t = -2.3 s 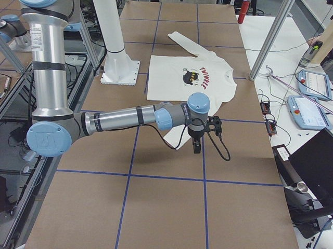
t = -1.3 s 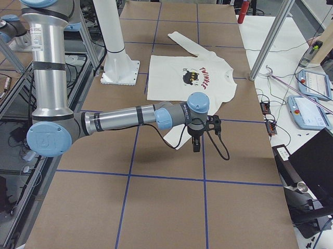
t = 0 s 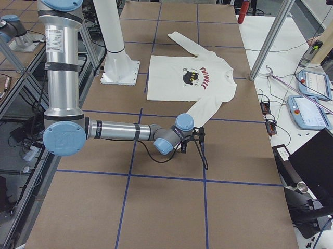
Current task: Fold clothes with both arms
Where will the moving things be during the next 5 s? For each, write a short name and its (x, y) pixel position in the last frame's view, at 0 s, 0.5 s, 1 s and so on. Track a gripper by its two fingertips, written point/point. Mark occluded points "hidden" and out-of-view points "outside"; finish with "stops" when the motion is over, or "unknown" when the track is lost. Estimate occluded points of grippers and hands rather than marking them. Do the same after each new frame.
cream long-sleeved shirt: (191, 82) (191, 82) (191, 82) (191, 82) (191, 82) (191, 82) (192, 81) (192, 79) (191, 77) stops
robot's right gripper: (185, 137)/(184, 150) (181, 140)/(180, 153) (180, 141)/(179, 152) (179, 143)/(178, 152) (178, 143)/(177, 152) (178, 147)/(178, 148) (184, 119)/(184, 119) (205, 69)/(205, 69) (201, 45)/(201, 46) (199, 46)/(198, 49) (203, 42)/(198, 52)

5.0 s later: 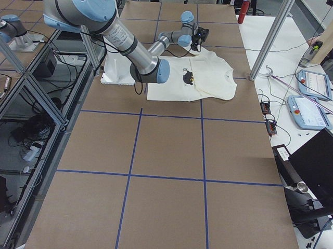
robot's left gripper: (186, 3)/(185, 5) (182, 16)/(182, 18) (180, 26)/(180, 29) (179, 29)/(179, 32) (177, 31)/(177, 34) (177, 33)/(176, 35) (176, 33)/(176, 33) (184, 35)/(184, 35) (205, 49)/(205, 49) (205, 75)/(205, 75) (204, 76)/(207, 76)
robot's right gripper: (202, 42)/(198, 51) (210, 65)/(205, 76) (213, 76)/(208, 88) (212, 77)/(208, 89) (212, 77)/(208, 88) (212, 76)/(208, 88) (211, 76)/(207, 88) (210, 80)/(206, 92) (206, 95)/(204, 108) (206, 98)/(204, 112) (204, 98)/(202, 111)

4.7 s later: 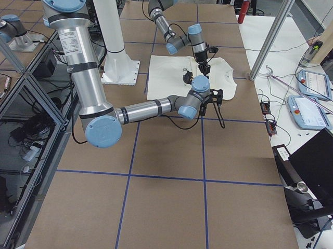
robot's left gripper: (207, 80)/(207, 80) (198, 68)/(202, 67) (190, 41)/(193, 41) (188, 39)/(190, 40) (187, 40)/(189, 41) (187, 40)/(189, 41) (187, 40)/(189, 41) (174, 46)/(177, 48) (156, 50)/(159, 53) (153, 52)/(156, 56) (152, 54)/(155, 58)
robot's right gripper: (206, 99)/(204, 113) (203, 94)/(200, 107) (182, 81)/(177, 92) (159, 80)/(153, 89) (153, 92)/(146, 100) (150, 95)/(145, 102) (148, 98)/(147, 99) (148, 94)/(148, 95) stops

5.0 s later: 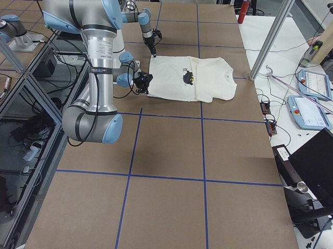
cream long-sleeved shirt: (191, 78) (191, 78) (191, 78) (190, 77) (188, 77) (188, 77) (193, 77) (198, 78) (201, 78) stops
robot's left gripper: (152, 54)/(155, 58) (153, 57)/(153, 57) (152, 57)/(152, 57) (150, 47)/(150, 47) (149, 41)/(149, 41) (162, 39)/(162, 39) (184, 36)/(184, 36) (202, 41)/(202, 41) (211, 49)/(211, 49) stops
robot's right gripper: (148, 94)/(148, 94) (148, 94)/(148, 94) (148, 94)/(148, 94) (144, 89)/(144, 89) (139, 81)/(139, 82) (157, 79)/(156, 79) (182, 80)/(182, 80) (205, 86)/(205, 86) (215, 95)/(215, 95) stops

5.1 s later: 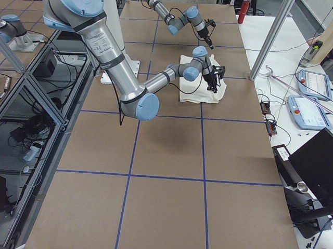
cream long-sleeved shirt: (202, 79) (202, 79) (202, 79) (202, 79) (202, 79) (202, 79) (202, 79) (190, 83) (179, 87) (168, 89) (158, 91)
robot's left gripper: (211, 48)/(212, 49) (208, 45)/(209, 46) (205, 44)/(206, 45) (205, 43)/(206, 45) (204, 44)/(206, 45) (204, 44)/(205, 45) (204, 44)/(205, 45) (203, 44)/(205, 45) (201, 45)/(203, 46) (198, 48)/(200, 49) (195, 49)/(197, 50)
robot's right gripper: (216, 92)/(216, 93) (204, 83)/(202, 87) (193, 85)/(190, 92) (188, 89)/(184, 95) (183, 94)/(179, 100) (182, 96)/(178, 102) (181, 98)/(180, 100) (177, 95)/(176, 95) (148, 86)/(148, 87) (127, 84)/(127, 84) (126, 84)/(124, 88)

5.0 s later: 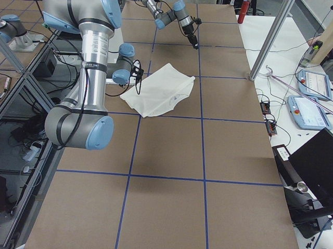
cream long-sleeved shirt: (158, 91) (158, 91) (158, 91) (158, 91) (158, 91) (159, 90) (161, 87) (172, 83) (183, 79) (188, 78) (188, 78)
robot's left gripper: (195, 49)/(197, 50) (193, 50)/(195, 50) (182, 54)/(185, 54) (172, 59)/(176, 60) (166, 64)/(170, 66) (167, 66)/(169, 67) (173, 64)/(173, 64) (198, 55)/(198, 55) (214, 60)/(215, 60) (215, 59)/(217, 59) (208, 53)/(211, 54)
robot's right gripper: (126, 84)/(124, 88) (137, 73)/(131, 84) (159, 70)/(153, 82) (184, 74)/(180, 86) (191, 76)/(186, 87) (192, 76)/(187, 87) (193, 77)/(188, 88) (193, 75)/(189, 87) (193, 72)/(190, 84) (190, 70)/(188, 82) (181, 70)/(179, 80)

